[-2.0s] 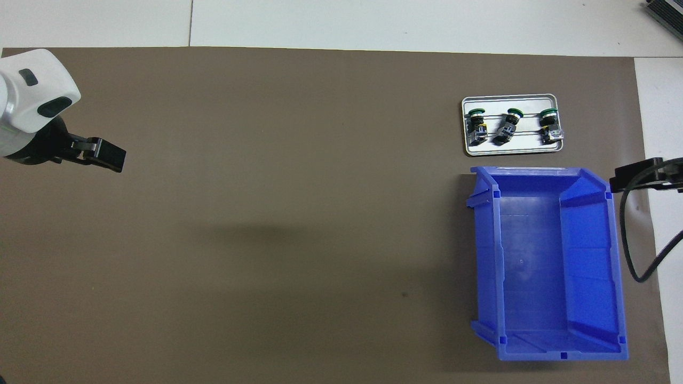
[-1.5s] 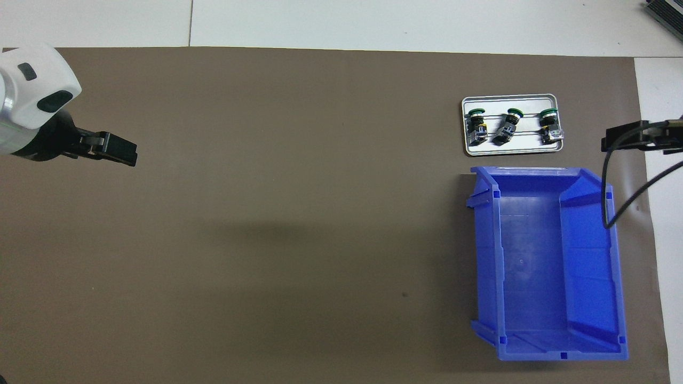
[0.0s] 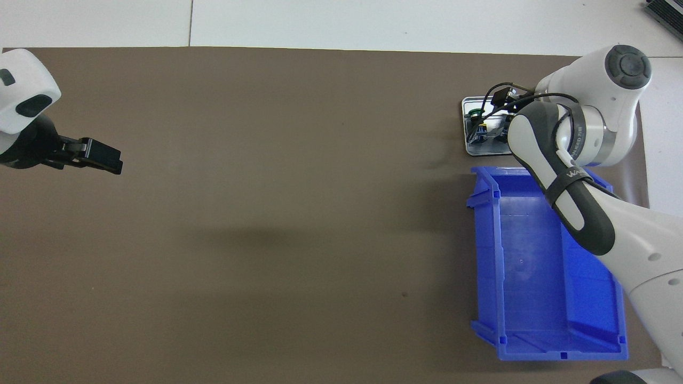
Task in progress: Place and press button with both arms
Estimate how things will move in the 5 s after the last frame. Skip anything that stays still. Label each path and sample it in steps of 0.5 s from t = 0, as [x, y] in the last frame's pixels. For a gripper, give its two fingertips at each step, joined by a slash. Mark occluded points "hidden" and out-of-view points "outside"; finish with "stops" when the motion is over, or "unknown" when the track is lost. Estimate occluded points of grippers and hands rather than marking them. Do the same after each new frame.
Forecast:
green push button: [508, 126] [508, 126] [513, 121] [527, 106] hidden hidden hidden hidden [286, 209] hidden [286, 209]
robot's left gripper: [113, 166]/[59, 163] [111, 167]/[56, 163] [111, 167]/[56, 163] [111, 167]/[56, 164] [111, 167]/[56, 164] [111, 167]/[56, 164] [111, 167]/[56, 164] [111, 167]/[56, 164] [111, 167]/[57, 164] [117, 166]/[62, 161] [152, 156]/[100, 142]
robot's right gripper: [530, 125]/[497, 111] [529, 138]/[499, 125] [521, 134]/[510, 129] [539, 110]/[526, 104] [473, 108]/[464, 95] [347, 147]/[345, 131] [294, 187]/[294, 173] [283, 208]/[283, 195] [282, 214]/[283, 200] [280, 222]/[280, 183] [354, 180]/[338, 137]

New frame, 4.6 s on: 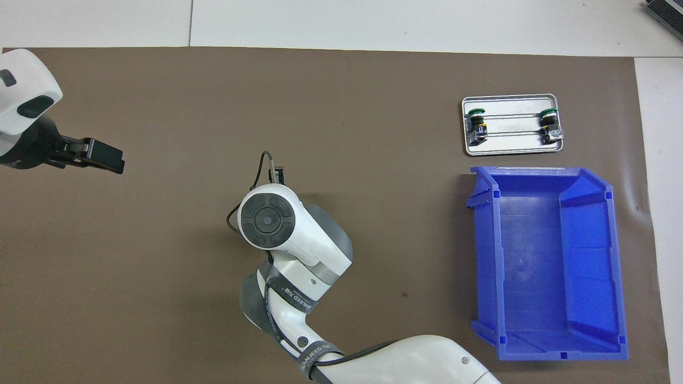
robot's left gripper: [118, 164]/[64, 160] [162, 159]/[113, 140] [233, 195]/[202, 160] [268, 206]/[248, 167] [290, 209]/[275, 172] [294, 216]/[284, 181] [294, 223]/[285, 189] [298, 223]/[289, 191] [304, 224]/[295, 191] [303, 222]/[296, 196] [302, 217]/[298, 203]
robot's right gripper: [282, 217]/[280, 177] [378, 171]/[357, 130] [520, 127]/[478, 99] [641, 145]/[583, 125] [682, 172]/[618, 168] [664, 177]/[603, 175] [669, 188]/[607, 185] stops

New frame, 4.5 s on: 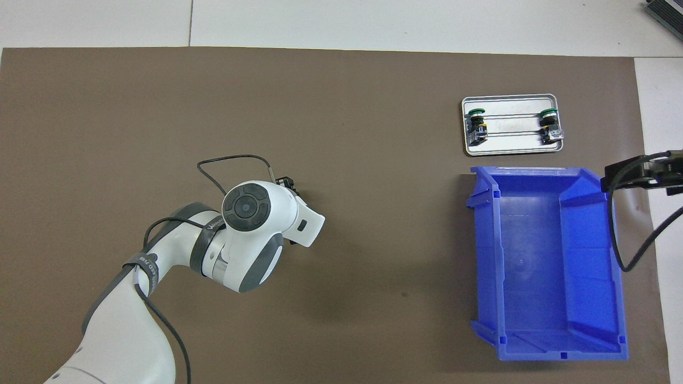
green push button: hidden hidden hidden hidden [254, 161] [258, 174] [266, 191] [273, 207] [274, 219] [275, 224] [275, 230]
robot's left gripper: [303, 222]/[297, 197] [302, 217]/[298, 202] [302, 209]/[298, 194] [292, 186]/[286, 171] [268, 169]/[261, 156] [263, 183]/[257, 170] [276, 191]/[271, 177] [284, 212]/[282, 196] [285, 225]/[283, 209] [283, 230]/[281, 213] [285, 238]/[283, 221]

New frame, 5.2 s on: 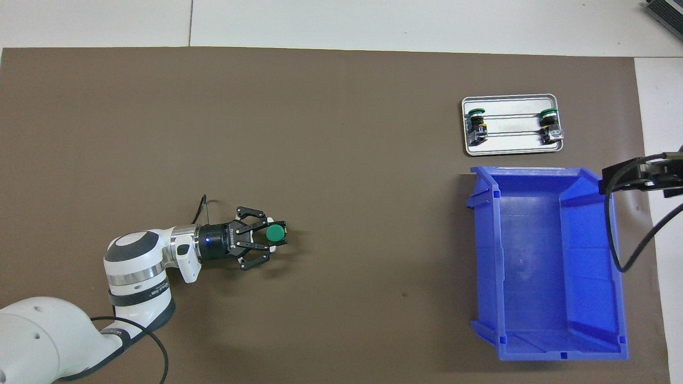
robot's left gripper: [286, 239]/[284, 222] [285, 242]/[283, 221] [281, 251]/[277, 213] [274, 247]/[269, 209] [230, 233]/[224, 197] [173, 174]/[175, 141] [173, 142]/[175, 118] [234, 160]/[207, 138] [276, 192]/[236, 176] [258, 217]/[256, 217] [268, 222]/[268, 222]

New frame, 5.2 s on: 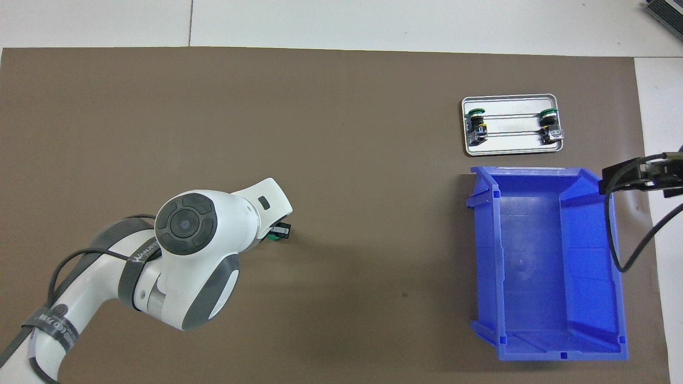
robot's left gripper: [269, 222]/[269, 222] [272, 226]/[272, 225] [273, 223]/[272, 223] [256, 211]/[256, 211] [162, 187]/[161, 187] [122, 172]/[102, 168] [150, 166]/[95, 159] [158, 174]/[104, 170] [172, 172]/[117, 174] stops
robot's right gripper: [665, 191]/[604, 188] [665, 191]/[604, 188] [665, 191]/[604, 188] [665, 191]/[604, 188] [664, 188]/[603, 186] [587, 167]/[528, 170] [408, 182]/[357, 183] [316, 198]/[270, 201] [296, 222]/[255, 230] [294, 225]/[257, 234] [293, 224]/[268, 232]

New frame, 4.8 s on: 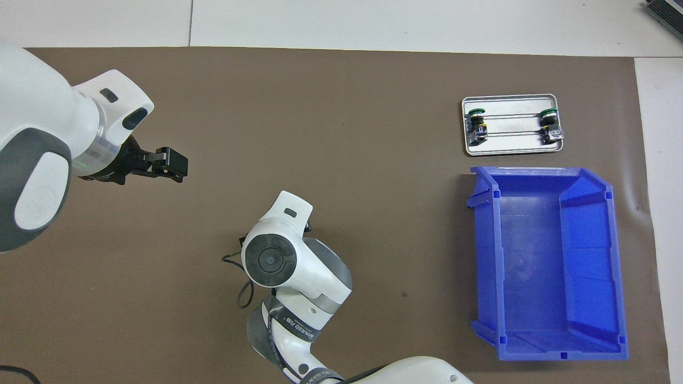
green push button: hidden hidden hidden hidden hidden [545, 186] [535, 205] [528, 215] [525, 218] stops
robot's left gripper: [177, 174]/[123, 177] [173, 172]/[120, 174] [170, 171]/[116, 174] [163, 169]/[109, 173] [160, 169]/[106, 173] [159, 169]/[105, 173] [158, 168]/[104, 173] [158, 168]/[104, 173] [152, 165]/[97, 170] [133, 165]/[77, 168] [115, 165]/[59, 169]
robot's right gripper: [293, 223]/[263, 232] [289, 223]/[272, 229] [311, 196]/[293, 200] [426, 146]/[404, 148] [534, 151]/[513, 154] [545, 194]/[526, 197] [535, 211]/[517, 214] [539, 211]/[513, 216] [571, 188]/[529, 190] [630, 172]/[577, 173] [666, 191]/[607, 181]

